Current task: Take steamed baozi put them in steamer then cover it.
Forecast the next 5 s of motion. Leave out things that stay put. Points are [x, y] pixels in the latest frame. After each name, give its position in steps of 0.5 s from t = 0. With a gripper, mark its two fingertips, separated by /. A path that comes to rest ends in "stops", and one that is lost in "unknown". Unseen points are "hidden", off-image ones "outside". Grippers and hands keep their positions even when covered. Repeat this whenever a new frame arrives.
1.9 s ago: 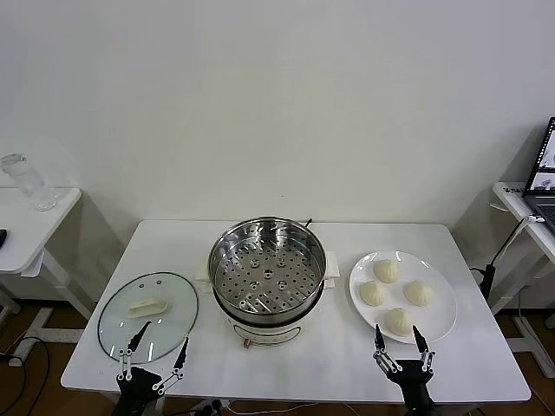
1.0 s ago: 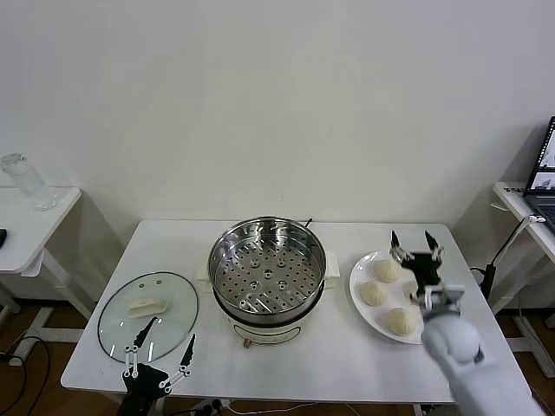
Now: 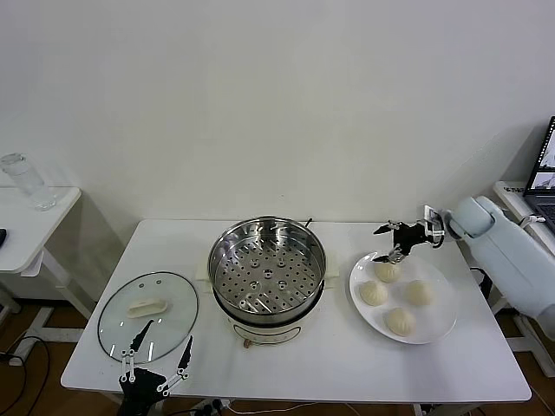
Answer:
white baozi: [387, 270] [387, 270] [387, 270] [386, 264] [356, 238] [308, 213] [281, 229] [270, 244] [266, 249] stops
robot's left gripper: [149, 321]/[191, 337] [147, 322]/[189, 337] [146, 322]/[188, 337] [144, 320]/[186, 335] [148, 317]/[190, 332] [149, 314]/[191, 329] [150, 313]/[192, 327] [146, 312]/[188, 326] [144, 311]/[187, 325] [144, 310]/[186, 325] [148, 309]/[191, 325]
robot's right gripper: [382, 240]/[383, 267] [386, 254]/[394, 280] [387, 258]/[396, 283] [386, 253]/[393, 273] [341, 206]/[358, 226] [287, 210]/[312, 221] [264, 233]/[291, 238] [257, 247]/[284, 251] [252, 249]/[284, 254] [277, 217]/[307, 234] [353, 221]/[369, 248]

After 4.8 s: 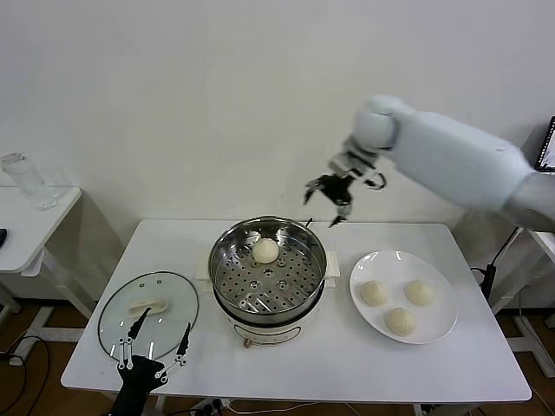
white baozi: [374, 293] [374, 293] [374, 293] [374, 293] [373, 289] [367, 266] [326, 227] [264, 248] [248, 266] [238, 278] [238, 278]
robot's left gripper: [147, 309]/[190, 324] [150, 309]/[192, 324] [148, 310]/[191, 325] [146, 311]/[189, 325] [144, 309]/[187, 324] [144, 305]/[187, 320] [153, 302]/[196, 318] [156, 298]/[200, 316] stops
robot's right gripper: [330, 206]/[351, 232] [366, 246]/[378, 274] [373, 272]/[383, 299] [372, 279]/[381, 306] [373, 280]/[381, 303] [364, 245]/[375, 267] [308, 214]/[321, 237] [255, 242]/[268, 265] [238, 260]/[250, 283] [232, 260]/[247, 288] [282, 233]/[299, 262]

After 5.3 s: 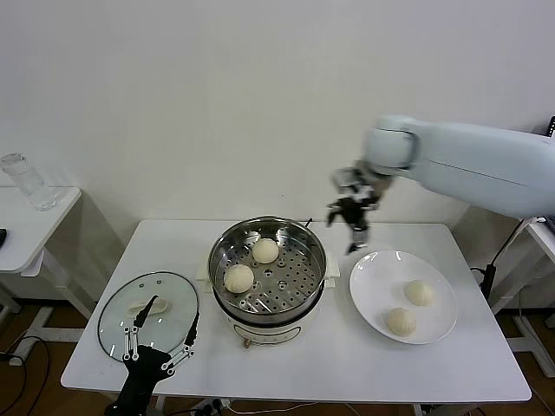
white baozi: [401, 322] [401, 322] [401, 322] [401, 322] [379, 295] [352, 263] [324, 242] [295, 272] [276, 293] [275, 299] [275, 299]
robot's right gripper: [350, 230]/[367, 260] [393, 273]/[409, 302] [395, 300]/[412, 329] [395, 308]/[411, 336] [394, 305]/[409, 330] [367, 255]/[388, 278] [298, 239]/[328, 252] [267, 278]/[299, 279] [262, 303]/[294, 299] [259, 295]/[295, 292] [296, 233]/[327, 254]

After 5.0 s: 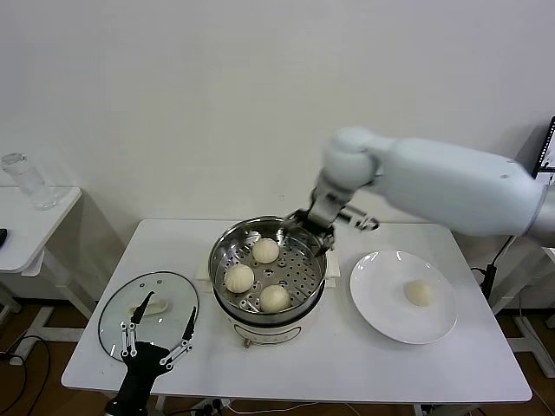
white baozi: [420, 293] [420, 293] [420, 293] [420, 293] [421, 291] [408, 272] [376, 228] [329, 241] [300, 254] [296, 263] [294, 265]
robot's right gripper: [296, 233]/[327, 254] [393, 231]/[408, 260] [424, 265]/[436, 293] [423, 276]/[434, 304] [419, 280]/[428, 305] [418, 267]/[427, 289] [370, 217]/[383, 239] [312, 228]/[328, 250] [295, 246]/[311, 267] [291, 253]/[307, 274] [281, 247]/[300, 274]

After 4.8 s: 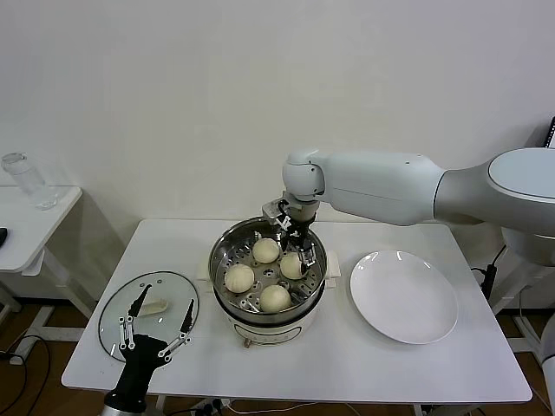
glass lid with white handle: [148, 317] [148, 317] [148, 317] [148, 317] [148, 317] [148, 317] [148, 317] [148, 317] [148, 317] [147, 317] [126, 296]
robot's left gripper: [147, 286]/[193, 301] [143, 280]/[189, 294] [130, 268]/[177, 279] [122, 272]/[158, 286] [126, 296]/[148, 313] [127, 299]/[144, 316] [130, 292]/[145, 309] [132, 284]/[147, 302] [135, 283]/[147, 298] [142, 290]/[145, 294] [120, 272]/[122, 275]
robot's right gripper: [287, 249]/[306, 274] [259, 221]/[270, 253] [278, 139]/[255, 171] [382, 175]/[345, 185] [420, 232]/[383, 233] [425, 253]/[388, 252] [426, 259]/[388, 259] [431, 261]/[393, 260] [437, 258]/[398, 257] stops

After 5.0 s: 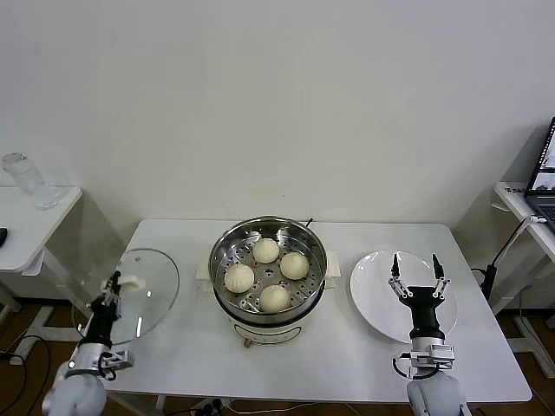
glass lid with white handle: [126, 296] [152, 254] [208, 242] [255, 255] [267, 263] stops
robot's left gripper: [120, 272]/[122, 275] [118, 219]/[121, 222] [192, 207]/[195, 210] [248, 221]/[250, 224] [263, 226]/[264, 230] [267, 228]/[267, 232] [268, 230]/[268, 234] [266, 227]/[266, 236] [260, 224]/[263, 248] [232, 214]/[248, 240] [154, 225]/[194, 240]
robot's right gripper: [437, 256]/[398, 256] [440, 260]/[401, 259] [443, 263]/[404, 262] [444, 265]/[405, 263] [443, 266]/[404, 264] [442, 267]/[404, 265] [443, 267]/[405, 265] [445, 267]/[406, 265] [443, 267]/[405, 265] [436, 271]/[398, 270] [429, 278]/[393, 275]

